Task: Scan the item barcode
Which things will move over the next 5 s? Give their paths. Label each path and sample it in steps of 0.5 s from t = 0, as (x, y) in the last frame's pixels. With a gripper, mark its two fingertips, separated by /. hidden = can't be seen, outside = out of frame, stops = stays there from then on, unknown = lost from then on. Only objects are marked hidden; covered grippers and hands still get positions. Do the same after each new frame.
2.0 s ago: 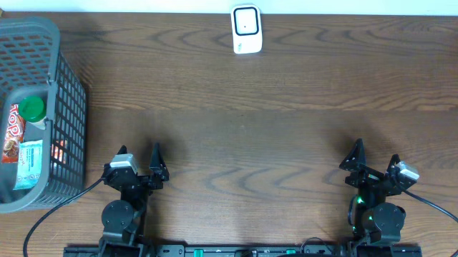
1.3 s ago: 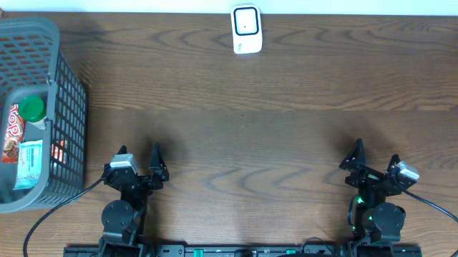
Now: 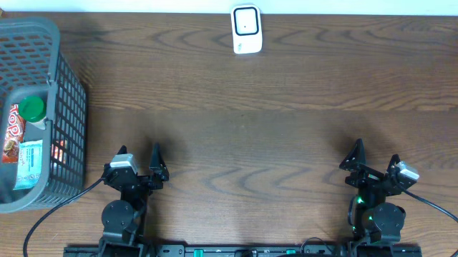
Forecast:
robot's left gripper: (124, 149)/(154, 145) (124, 149)/(154, 145) (124, 149)/(154, 145) (124, 149)/(154, 145) (124, 148)/(154, 145) (137, 141)/(169, 145) (135, 98)/(170, 101) outside/(2, 68) (11, 126)/(29, 98) (13, 120)/(31, 95) (13, 117)/(32, 92)

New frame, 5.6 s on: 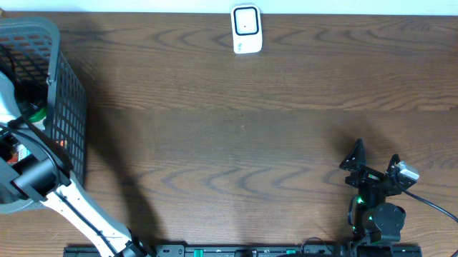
green-lidded white jar: (34, 113) (34, 113) (1, 83) hidden (219, 102) (240, 133) (244, 138) (237, 140) (228, 142) (227, 138) (225, 132)
robot's left gripper: (31, 126)/(48, 104) (38, 129)/(52, 112) outside (140, 61)/(164, 47) (203, 101)/(226, 91) (233, 124)/(251, 137) (243, 131)/(255, 150) (237, 134)/(247, 153) (219, 134)/(230, 157) (207, 120)/(224, 143) (198, 113)/(222, 131)

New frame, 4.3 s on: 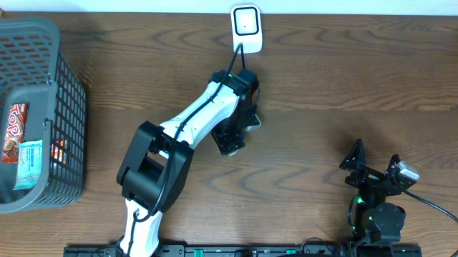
robot's left gripper: (213, 130)/(226, 153) (201, 114)/(223, 134) (153, 69)/(197, 80) outside (22, 155)/(27, 117) (47, 168)/(48, 136) (53, 169)/(56, 138) (57, 170)/(61, 146) (28, 158)/(30, 132) (84, 95)/(91, 68) (218, 97)/(242, 83)

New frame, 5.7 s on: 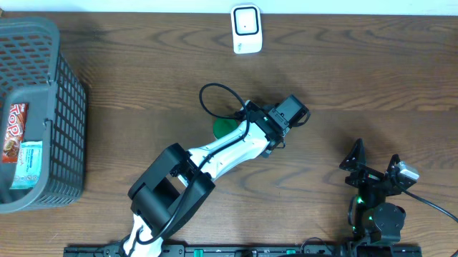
small orange box: hidden hidden (274, 132) (275, 133) (277, 135) (282, 133) (287, 130) (288, 129) (295, 130) stops
robot's left gripper: (264, 142)/(282, 116) (256, 116)/(262, 113) (252, 113)/(253, 112) (253, 123)/(254, 123) (257, 138)/(258, 138) (274, 140)/(275, 140) (264, 139)/(266, 139) (265, 128)/(267, 127) (288, 133)/(289, 132) (303, 138)/(306, 138) (159, 35)/(201, 30)

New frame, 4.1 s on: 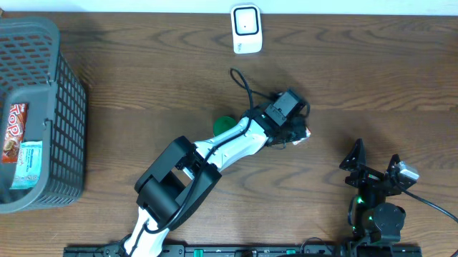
light teal packet: (27, 165) hidden hidden hidden (27, 165) (25, 167) (22, 172) hidden hidden (22, 172) (18, 175)
robot's left gripper: (300, 131)/(301, 131) (288, 137)/(303, 138) (87, 45)/(128, 27) (1, 140)/(17, 106) (31, 144)/(46, 120) (33, 156)/(51, 134) (26, 178)/(39, 162) (36, 183)/(37, 182) outside (8, 157)/(22, 128) (25, 165)/(42, 144)

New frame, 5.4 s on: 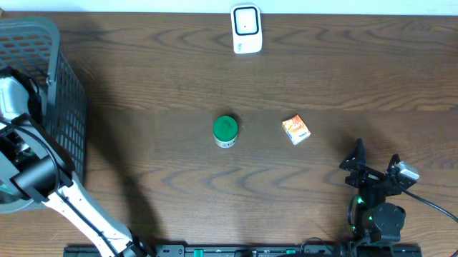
grey plastic basket: (39, 114) (38, 118) (34, 132) stops
light teal packet: (16, 176) (13, 184) (10, 196) (10, 196) (10, 198) (10, 198) (9, 199) (7, 200) (7, 200) (7, 200) hidden
robot's left gripper: (20, 171)/(40, 153) (19, 190)/(32, 181) (22, 201)/(22, 201) (17, 172)/(18, 171) (5, 155)/(22, 136) (30, 165)/(29, 143) (22, 186)/(13, 170) (20, 191)/(9, 175) (31, 196)/(18, 177) (25, 192)/(22, 186) (2, 140)/outside

